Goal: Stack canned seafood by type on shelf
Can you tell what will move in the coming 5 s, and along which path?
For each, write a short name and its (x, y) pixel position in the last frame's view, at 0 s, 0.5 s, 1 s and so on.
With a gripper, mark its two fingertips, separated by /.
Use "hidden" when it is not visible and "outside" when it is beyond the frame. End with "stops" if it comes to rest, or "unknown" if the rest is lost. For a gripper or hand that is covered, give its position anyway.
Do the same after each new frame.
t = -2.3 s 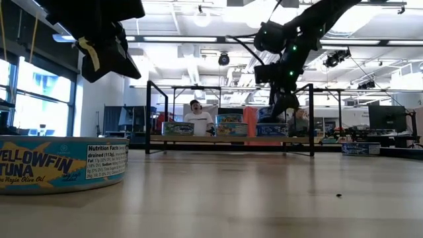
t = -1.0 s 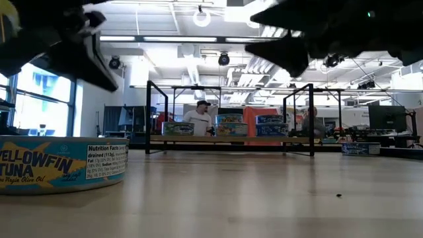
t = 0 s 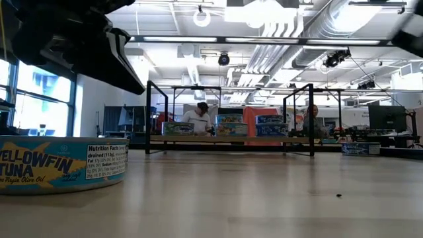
green tuna can: hidden hidden hidden hidden (265, 155) (328, 164) (297, 162) (248, 155) (245, 153) (243, 151) (232, 142)
robot's left gripper: (144, 92)/(143, 92) (154, 90)/(154, 91) (171, 87)/(170, 87) (207, 114)/(207, 114) (186, 95)/(186, 95) (185, 98)/(185, 98) (187, 96)/(187, 96) (199, 108)/(197, 108) (230, 137)/(222, 141) (231, 146)/(231, 146) (226, 120)/(226, 120)
robot's right gripper: outside outside (259, 104)/(259, 104) (257, 137)/(257, 137) (237, 132)/(237, 132) (261, 110)/(261, 110) (269, 140)/(269, 140) (236, 68)/(236, 68) (277, 66)/(277, 66) (282, 84)/(281, 84) (291, 149)/(278, 127)

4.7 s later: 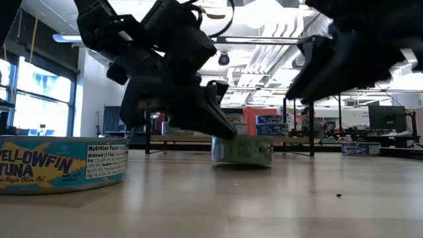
green tuna can: (242, 150) (226, 137) (212, 132) (205, 132) (198, 134) (191, 136) (181, 136) (171, 136) (170, 136) (176, 136) (187, 111)
robot's left gripper: (233, 137)/(233, 137) (218, 108)/(218, 108) (208, 101)/(208, 101) (216, 105)/(216, 105) (206, 84)/(204, 83) (197, 100)/(182, 107) (205, 127)/(183, 137) (206, 102)/(190, 109) (175, 113)/(163, 115) (181, 122)/(170, 126) (191, 107)/(187, 110)
robot's right gripper: (300, 102)/(287, 98) (274, 158)/(264, 131) (235, 151)/(230, 132) (224, 144)/(222, 136) (223, 142)/(221, 134) (244, 147)/(242, 140) (258, 149)/(256, 144) (258, 149)/(256, 144) (257, 149)/(255, 143) (256, 148)/(255, 143) (254, 154)/(253, 148)

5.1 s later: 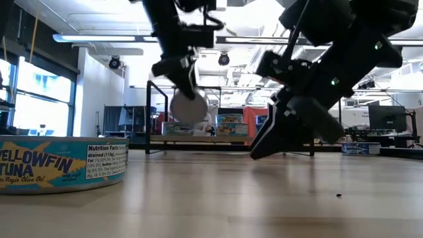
green tuna can: (189, 106) (187, 104) (184, 112) (183, 114) (182, 115) (181, 117) stops
teal and yellow yellowfin tuna can: (50, 165) (50, 165) (50, 165) (50, 165) (50, 165) (50, 165) (50, 165) (50, 165) (50, 165) (112, 159) (173, 153)
robot's left gripper: (194, 95)/(191, 99) (190, 90)/(191, 95) (186, 100)/(187, 105) (187, 104)/(187, 114) (181, 105)/(180, 115) (177, 104)/(174, 114) (181, 85)/(183, 95) (172, 60)/(175, 65) (95, 108)/(74, 95) (136, 157)/(123, 147) (192, 116)/(190, 113)
robot's right gripper: (252, 157)/(251, 151) (248, 154)/(248, 148) (248, 155)/(249, 148) (249, 155)/(249, 148) (249, 155)/(249, 148) (249, 155)/(249, 148) (264, 157)/(262, 150) (326, 134)/(326, 132) (290, 97)/(290, 99) (257, 108)/(261, 110) (256, 105)/(260, 109)

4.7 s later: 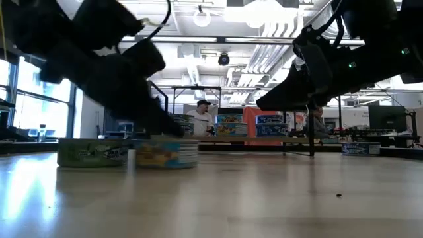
teal and yellow yellowfin tuna can: (167, 154) (178, 152) (187, 149) (195, 148) (196, 151) (201, 151) (210, 146) (221, 129) (224, 127) (231, 107) (235, 103)
robot's left gripper: (180, 136)/(177, 133) (173, 122)/(161, 126) (177, 147)/(169, 154) (200, 124)/(199, 124) (192, 132)/(190, 134) (190, 134)/(184, 142) (195, 147)/(195, 148) (222, 115)/(222, 115) (223, 112)/(223, 112) (218, 99)/(218, 100) (142, 96)/(142, 97)
robot's right gripper: (256, 105)/(259, 108) (256, 105)/(260, 109) (260, 98)/(255, 100) (237, 103)/(229, 96) (220, 132)/(215, 115) (222, 125)/(217, 109) (228, 137)/(219, 119) (231, 135)/(224, 113) (234, 139)/(226, 118) (235, 127)/(234, 119) (234, 98)/(234, 91)

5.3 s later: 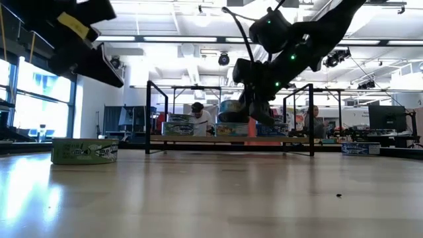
blue tuna can: (361, 149) (361, 149) (361, 149) (361, 149) (361, 149) (361, 149) (359, 149) (347, 153) (255, 152) (240, 152) (247, 147)
robot's left gripper: (123, 84)/(123, 85) (125, 81)/(125, 82) (128, 79)/(128, 80) (139, 69)/(139, 69) (143, 64)/(143, 65) (143, 64)/(143, 65) (143, 64)/(143, 64) (143, 64)/(143, 64) (180, 76)/(179, 77) (214, 110)/(208, 115) (235, 146)/(231, 150)
robot's right gripper: (236, 116)/(236, 109) (233, 116)/(233, 102) (222, 65)/(228, 60) (347, 97)/(347, 97) (375, 124)/(377, 122) (364, 132)/(364, 132) (359, 149)/(359, 149) (362, 152)/(362, 152) (251, 139)/(251, 139) (264, 69)/(264, 69) (287, 78)/(287, 78)

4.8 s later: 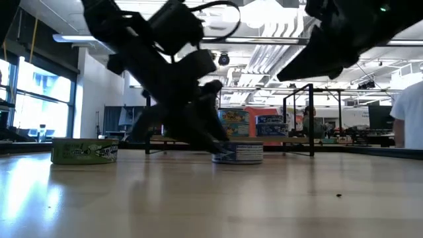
green tuna can: (85, 151) (85, 151) (85, 151) (85, 151) (85, 151) (85, 151) (85, 151) (85, 151) (85, 151) (85, 151) (142, 152)
blue tuna can: (237, 152) (258, 142) (264, 137) (278, 132) (280, 125) (277, 117) (275, 112) (273, 115) (272, 118) hidden (272, 118)
robot's left gripper: (225, 143)/(216, 152) (253, 125)/(252, 125) (264, 108)/(264, 108) (255, 98)/(254, 98) (189, 91)/(189, 91) (176, 86)/(175, 86) (175, 84)/(175, 83) (175, 84)/(175, 83) (173, 62)/(172, 61) (54, 138)/(54, 138) (134, 133)/(134, 133)
robot's right gripper: (278, 77)/(278, 77) (293, 86)/(292, 86) (275, 145)/(264, 121) (261, 133)/(259, 124) (274, 81)/(273, 74) (267, 106)/(265, 99) (267, 111)/(265, 102) (258, 90)/(261, 81) (242, 92)/(241, 98) (226, 135)/(230, 135) (221, 132)/(226, 132)

